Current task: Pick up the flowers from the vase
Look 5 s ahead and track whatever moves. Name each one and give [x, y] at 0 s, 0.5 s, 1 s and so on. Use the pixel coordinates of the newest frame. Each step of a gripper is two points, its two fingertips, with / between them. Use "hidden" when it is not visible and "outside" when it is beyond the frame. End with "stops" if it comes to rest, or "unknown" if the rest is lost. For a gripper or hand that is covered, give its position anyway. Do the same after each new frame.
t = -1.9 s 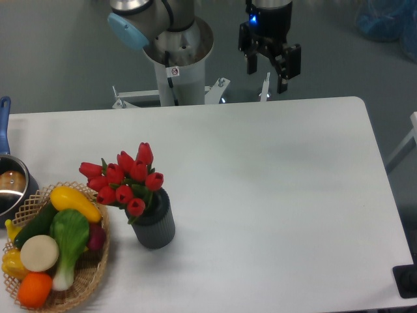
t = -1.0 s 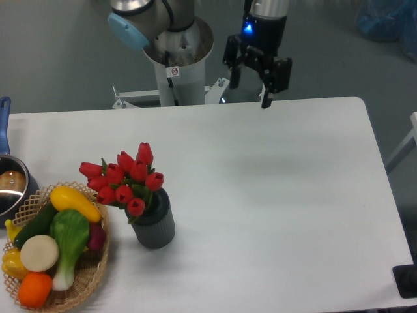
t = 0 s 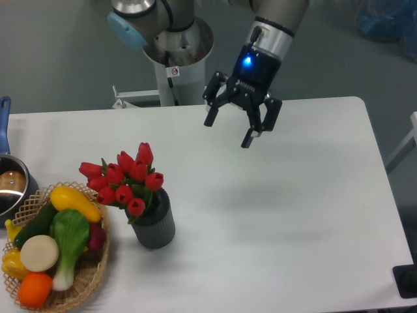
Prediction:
gripper: [246, 145]/[212, 126] [235, 152]/[200, 131] [225, 155]/[191, 131] [222, 160]/[188, 133] [217, 171]/[184, 144] [190, 183]/[163, 154] [180, 186]/[156, 157] [165, 193]/[146, 165] [159, 198]/[140, 169] [151, 204]/[134, 174] [146, 204]/[130, 174]

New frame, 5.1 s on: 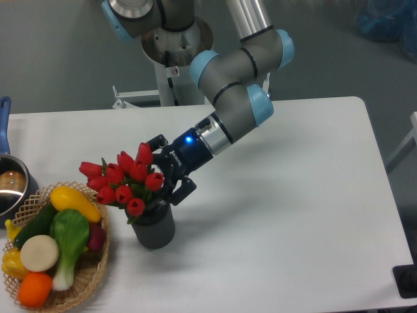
gripper: [146, 205]/[130, 174] [145, 207]/[128, 176] [142, 209]/[124, 177] [145, 209]/[127, 176] [147, 208]/[128, 175] [147, 209]/[127, 176] [147, 212]/[128, 179] [143, 213]/[126, 181] [138, 211]/[126, 189] [137, 208]/[128, 192] [137, 205]/[128, 190]

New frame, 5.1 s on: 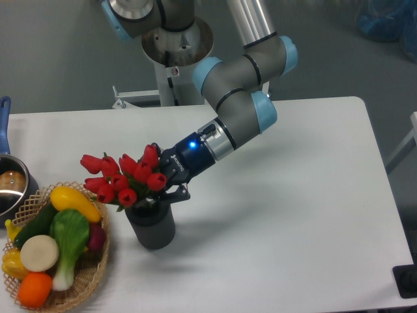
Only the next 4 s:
red tulip bouquet: [127, 182] [124, 171] [120, 160] [111, 148] [100, 132] [95, 122] [105, 112] [154, 105] [200, 101]
gripper: [136, 205]/[127, 189] [133, 194]/[124, 178] [131, 186]/[120, 169] [121, 176]/[110, 159] [106, 157]/[95, 139] [101, 150]/[90, 132] [99, 140]/[86, 120] [168, 134]/[149, 117] [235, 127]/[212, 113]

